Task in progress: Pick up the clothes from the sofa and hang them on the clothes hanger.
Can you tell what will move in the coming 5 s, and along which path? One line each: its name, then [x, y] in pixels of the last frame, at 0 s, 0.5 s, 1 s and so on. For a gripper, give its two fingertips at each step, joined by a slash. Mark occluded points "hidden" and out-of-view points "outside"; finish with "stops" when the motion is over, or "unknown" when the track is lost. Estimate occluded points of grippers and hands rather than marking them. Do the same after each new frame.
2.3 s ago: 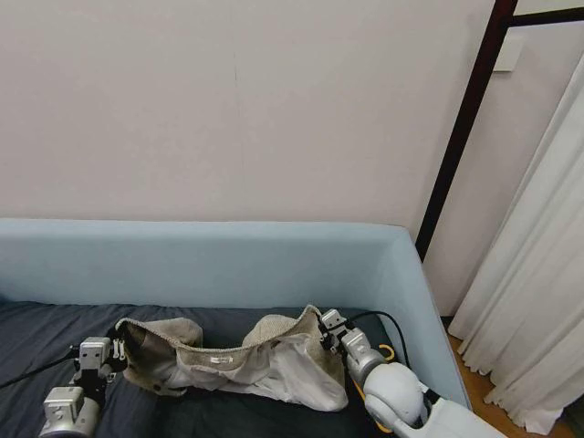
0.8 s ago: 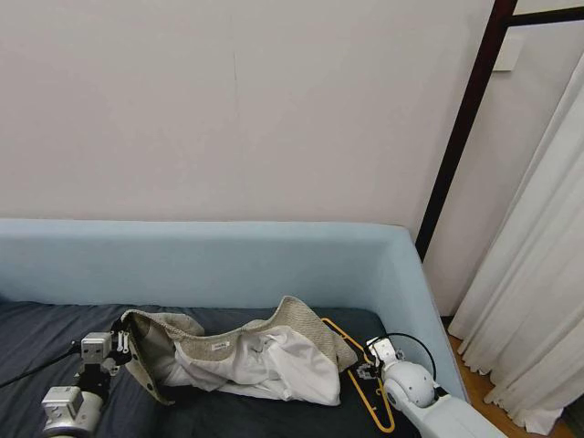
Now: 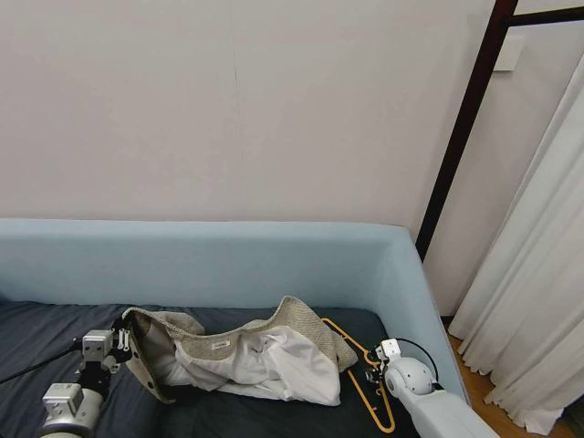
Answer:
beige knit jacket: [242, 355] [243, 354] [244, 353] [245, 352] [246, 350] [248, 347] [250, 346] [257, 347] [256, 351] [250, 349] [249, 354]
orange plastic hanger: [366, 370] [368, 334] [370, 297] [372, 261] [298, 299] [258, 326] [257, 329] [258, 328] [257, 320] [255, 317] [263, 318]
robot's left gripper: [127, 313]/[127, 313] [126, 311]/[127, 311] [126, 310]/[126, 310] [131, 309]/[131, 309] [133, 302]/[133, 302] [141, 293]/[142, 293] [148, 293]/[148, 293] [175, 304]/[175, 304] [207, 324]/[207, 324] [203, 334]/[203, 334] [190, 342]/[190, 342]
robot's right gripper: [391, 368]/[372, 372] [388, 377]/[382, 378] [386, 348]/[384, 349] [392, 272]/[391, 273] [317, 291]/[316, 292] [279, 326]/[278, 327] [284, 316]/[283, 317] [279, 325]/[278, 326] [288, 311]/[287, 312] [283, 309]/[281, 310] [292, 315]/[291, 316]

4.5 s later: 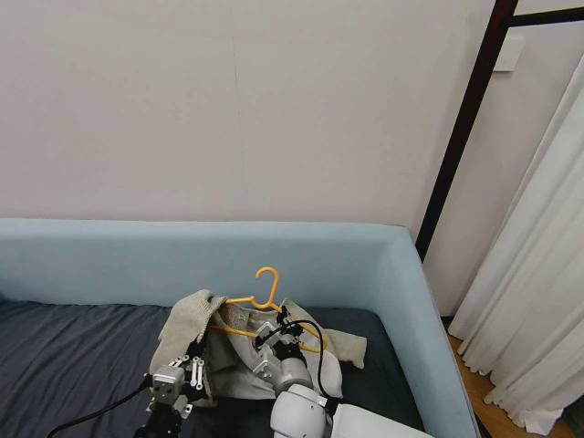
beige knit jacket: [250, 349] [249, 354] [250, 360] [243, 344] [237, 339] [233, 341] [232, 334] [226, 340] [224, 349] [223, 350] [220, 353]
orange plastic hanger: [255, 317] [263, 318] [252, 333] [252, 295] [249, 276] [242, 283] [236, 283] [229, 277] [232, 276] [230, 275] [226, 278]
robot's left gripper: [203, 334]/[203, 334] [190, 342]/[190, 342] [220, 338]/[220, 338] [227, 353]/[227, 353] [220, 350]/[220, 350] [221, 338]/[222, 338] [190, 344]/[214, 351] [129, 273]/[179, 292] [157, 243]/[182, 273] [161, 259]/[167, 294] [163, 271]/[172, 302]
robot's right gripper: [283, 309]/[281, 310] [292, 315]/[291, 316] [280, 324]/[279, 325] [283, 288]/[282, 289] [281, 264]/[280, 264] [273, 284]/[272, 285] [273, 275]/[271, 276] [264, 269]/[262, 269] [268, 267]/[267, 267] [270, 263]/[268, 263] [262, 262]/[260, 263]

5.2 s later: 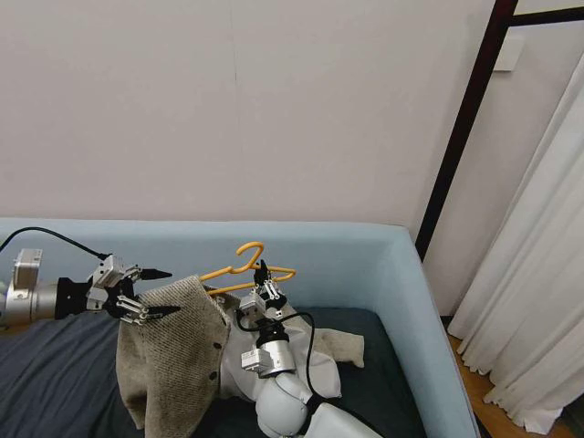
beige knit jacket: [219, 355] [217, 357] [216, 358] [214, 360] [214, 360] [213, 357] [211, 355] [209, 355] [206, 356] stops
orange plastic hanger: [224, 279] [224, 279] [222, 281] [221, 284] [219, 282] [215, 275] [211, 268] [206, 267] [201, 269] [195, 270] [194, 272]
robot's left gripper: [170, 279]/[178, 308] [179, 291]/[184, 304] [181, 300]/[182, 302] [181, 300]/[182, 303] [176, 301]/[177, 304] [168, 295]/[169, 297] [168, 288]/[169, 290] [164, 291]/[165, 293] [153, 292]/[154, 294] stops
robot's right gripper: [262, 264]/[260, 264] [261, 261]/[259, 262] [255, 265]/[253, 266] [249, 270]/[247, 270] [262, 264]/[244, 272] [288, 260]/[248, 269] [312, 316]/[280, 315] [306, 306]/[279, 305] [290, 314]/[268, 320] [269, 311]/[253, 319] [272, 292]/[254, 307]

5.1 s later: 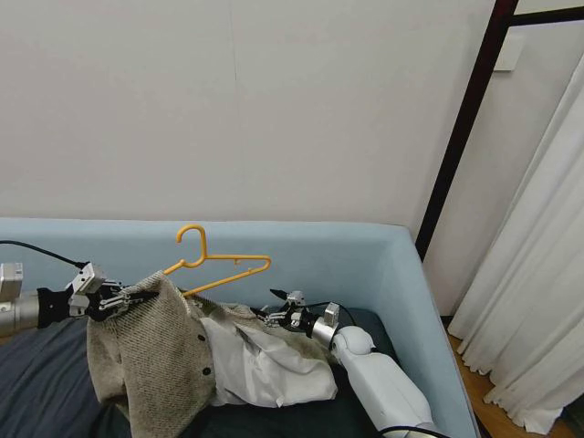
beige knit jacket: [203, 357] [203, 351] [203, 351] [203, 351] [203, 351] [203, 352] [203, 351] [208, 344] [214, 336] [214, 328] [214, 319]
orange plastic hanger: [194, 272] [196, 264] [198, 264] [201, 265] [202, 265] [201, 264] [200, 263] [204, 263] [208, 264] [203, 263] [199, 262]
robot's right gripper: [270, 292]/[253, 310] [259, 300]/[249, 330] [272, 300]/[268, 330] [296, 313]/[284, 331] [277, 321]/[261, 336] [266, 333]/[254, 350] [271, 328]/[266, 335] [290, 288]/[290, 289] [305, 260]/[305, 260] [305, 229]/[305, 229] [299, 224]/[299, 224]

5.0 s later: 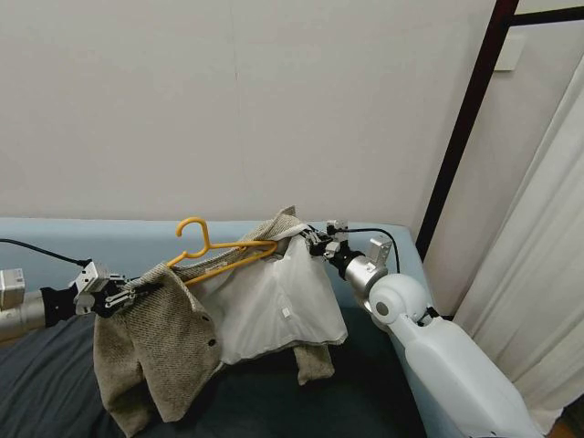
beige knit jacket: [214, 319] [207, 317] [199, 315] [197, 313] [202, 310] [200, 307] [198, 311] stops
orange plastic hanger: [199, 262] [198, 258] [198, 254] [201, 251] [206, 245] [206, 237] [208, 240] [210, 244] stops
robot's left gripper: [157, 281]/[158, 284] [162, 292]/[163, 295] [158, 274]/[160, 276] [171, 270]/[172, 273] [168, 263]/[170, 266] [166, 258]/[167, 261] [171, 258]/[172, 261] [171, 264]/[172, 266] [171, 263]/[173, 265] [170, 267]/[171, 269] [172, 270]/[174, 272]
robot's right gripper: [299, 224]/[299, 224] [293, 194]/[293, 194] [277, 211]/[277, 211] [255, 248]/[254, 248] [242, 273]/[232, 284] [252, 277]/[228, 309] [292, 236]/[256, 249] [276, 227]/[243, 241] [275, 226]/[260, 231] [271, 219]/[271, 219] [260, 216]/[260, 216]

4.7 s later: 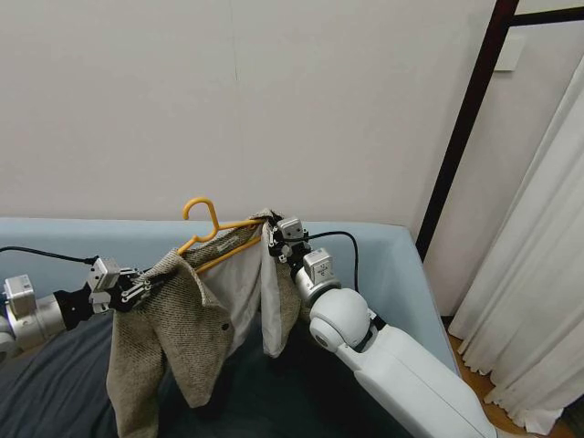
beige knit jacket: [195, 314] [193, 313] [197, 312] [207, 318] [227, 338] [228, 348] [228, 354] [229, 354] [229, 353] [255, 317] [271, 274]
orange plastic hanger: [210, 247] [210, 247] [208, 244] [215, 251] [231, 272] [236, 284] [237, 293] [236, 291] [235, 289] [248, 250] [261, 199]
robot's left gripper: [171, 270]/[173, 273] [173, 269]/[174, 272] [168, 265]/[170, 267] [174, 271]/[176, 274] [180, 291]/[181, 294] [184, 300]/[185, 303] [184, 306]/[185, 309] [185, 306]/[186, 309] [185, 300]/[186, 306] [163, 250]/[177, 273] [133, 236]/[163, 261]
robot's right gripper: [270, 212]/[269, 212] [252, 222]/[252, 222] [250, 235]/[230, 246] [285, 209]/[260, 239] [306, 225]/[296, 262] [303, 261]/[304, 297] [293, 275]/[294, 289] [286, 286]/[286, 290] [287, 283]/[287, 287] [304, 248]/[303, 251] [321, 199]/[320, 203]

